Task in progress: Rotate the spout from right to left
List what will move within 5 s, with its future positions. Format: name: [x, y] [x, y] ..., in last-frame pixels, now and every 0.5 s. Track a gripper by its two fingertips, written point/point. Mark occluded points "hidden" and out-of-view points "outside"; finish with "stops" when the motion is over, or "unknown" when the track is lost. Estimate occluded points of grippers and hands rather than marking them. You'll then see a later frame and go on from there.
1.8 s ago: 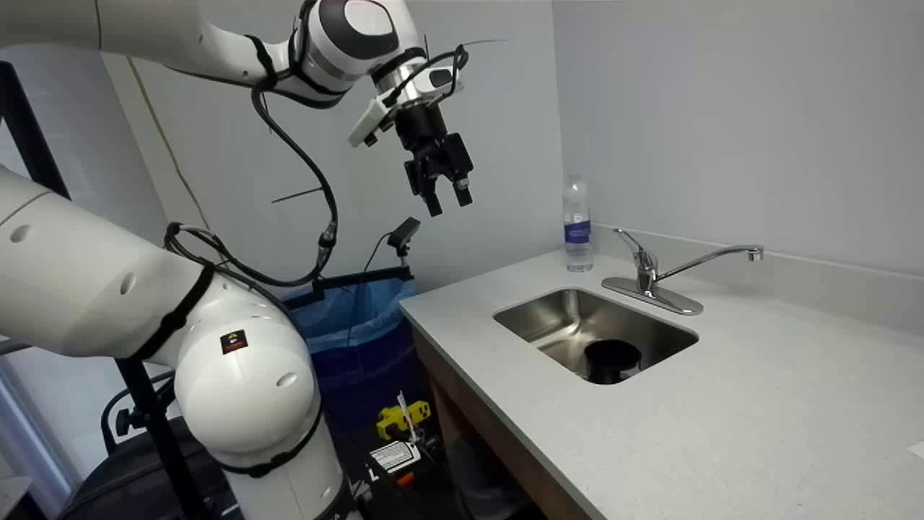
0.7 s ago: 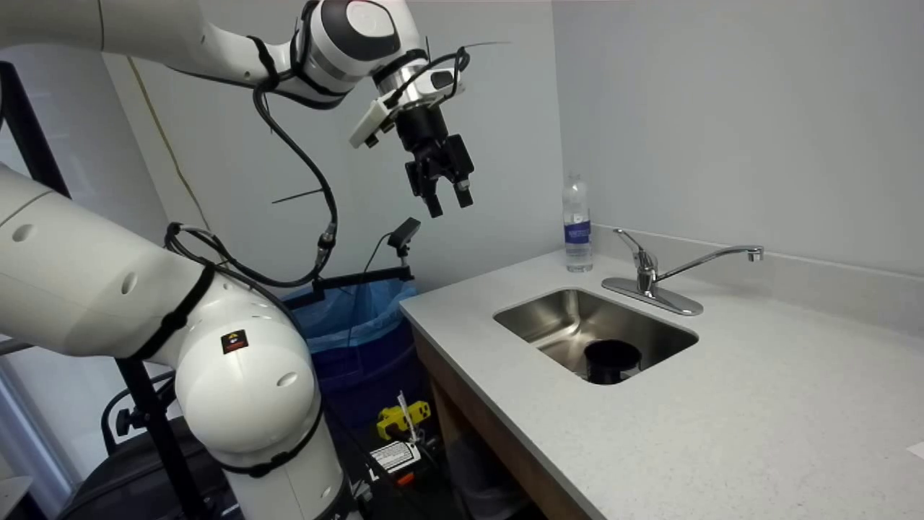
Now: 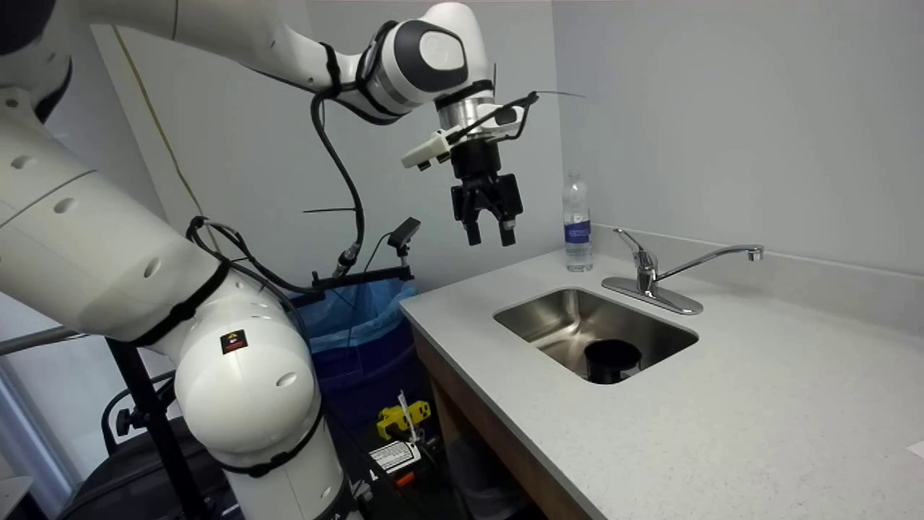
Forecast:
gripper: [509, 243]/[478, 244] [564, 277]/[529, 269] [609, 271]/[573, 263] [628, 265]/[591, 257] [628, 267]/[591, 259] [646, 284]/[606, 274] [706, 283]/[659, 274] [734, 251]/[687, 243] [747, 236]/[700, 230] [743, 235]/[698, 229] [746, 243]/[703, 235]

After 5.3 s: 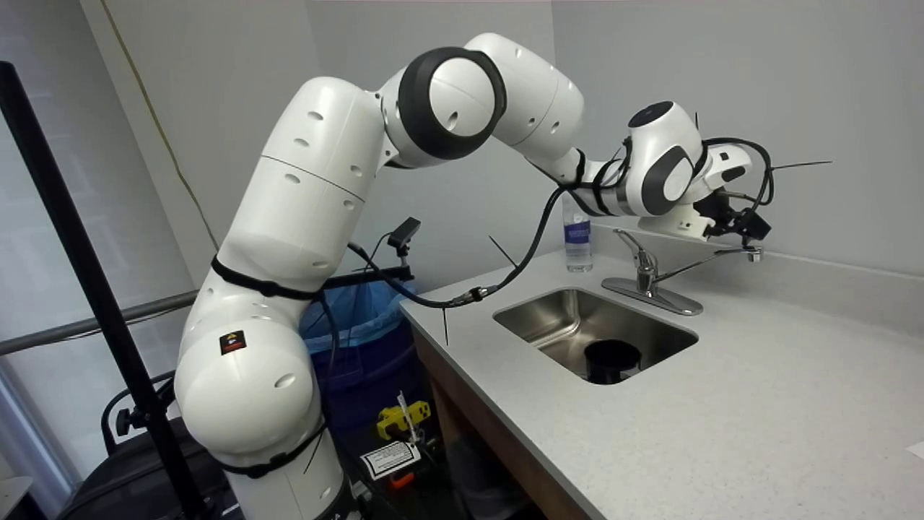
chrome faucet spout: [709, 260] [707, 260] [707, 260] [706, 261] [701, 264] [687, 269] [670, 273] [650, 273] [628, 270] [608, 265] [598, 260]
gripper: [750, 246]/[708, 238] [757, 247]/[717, 236] [757, 237]/[719, 225] [751, 247]/[713, 235] [744, 256]/[704, 246] [719, 270]/[678, 262] [691, 281]/[649, 273] [661, 278]/[620, 271] [624, 274]/[586, 267] [581, 267]/[546, 261] [547, 256]/[515, 251]

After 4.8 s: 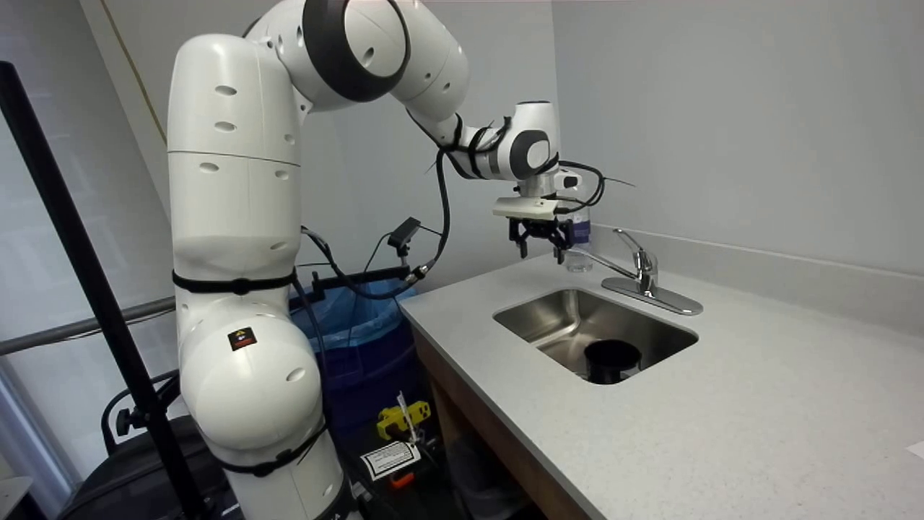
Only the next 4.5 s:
gripper: [560, 262]/[526, 257] [534, 243]/[504, 239] [535, 234]/[506, 229] [561, 219]/[530, 212] [590, 203]/[556, 196] [616, 192]/[580, 185] [646, 187]/[605, 180] stops

